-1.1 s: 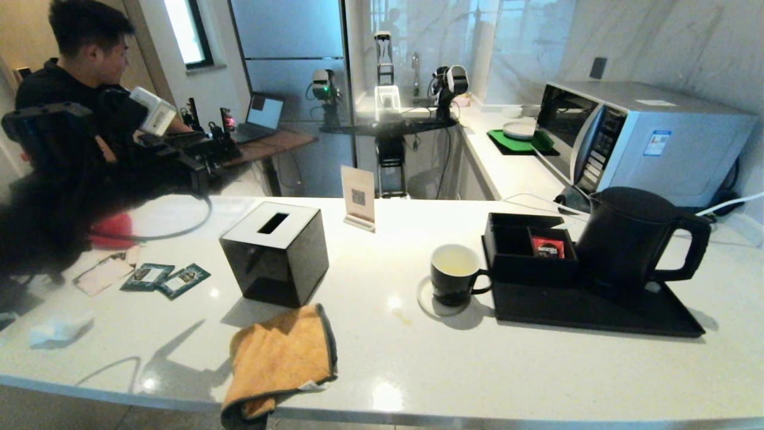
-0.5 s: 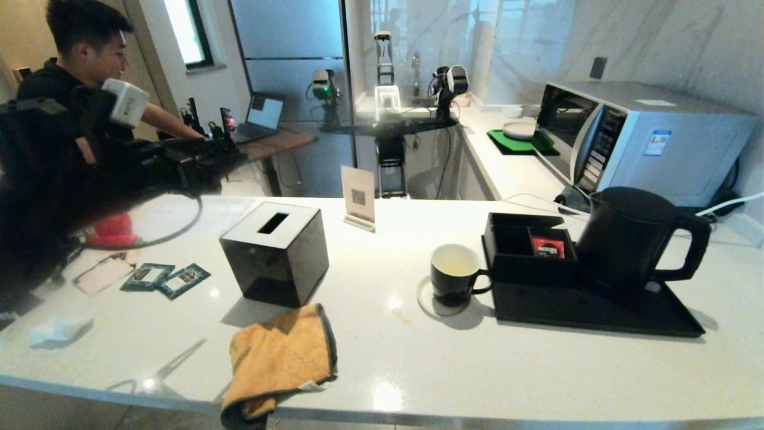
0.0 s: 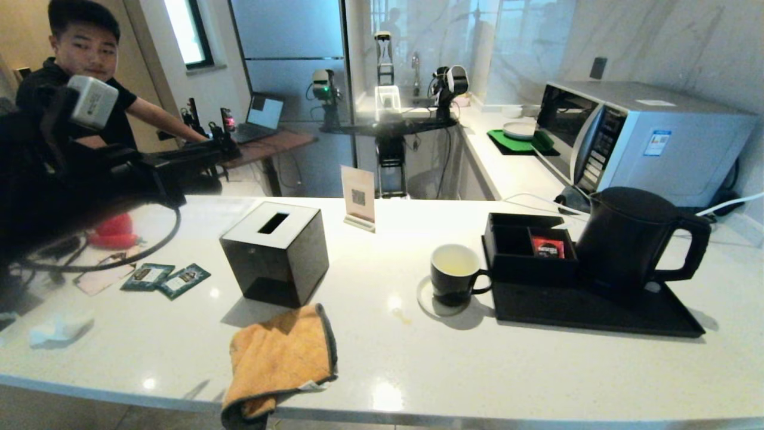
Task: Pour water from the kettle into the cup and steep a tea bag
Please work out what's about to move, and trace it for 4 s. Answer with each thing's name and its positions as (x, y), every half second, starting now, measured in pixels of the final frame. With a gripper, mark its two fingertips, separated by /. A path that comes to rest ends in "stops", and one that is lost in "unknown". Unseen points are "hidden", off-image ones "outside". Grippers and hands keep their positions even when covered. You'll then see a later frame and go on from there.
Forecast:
robot's left gripper: (209, 153)/(222, 155) (186, 161)/(187, 161) (162, 177)/(163, 177) (98, 275)/(101, 276) (76, 404)/(78, 404) outside outside outside outside

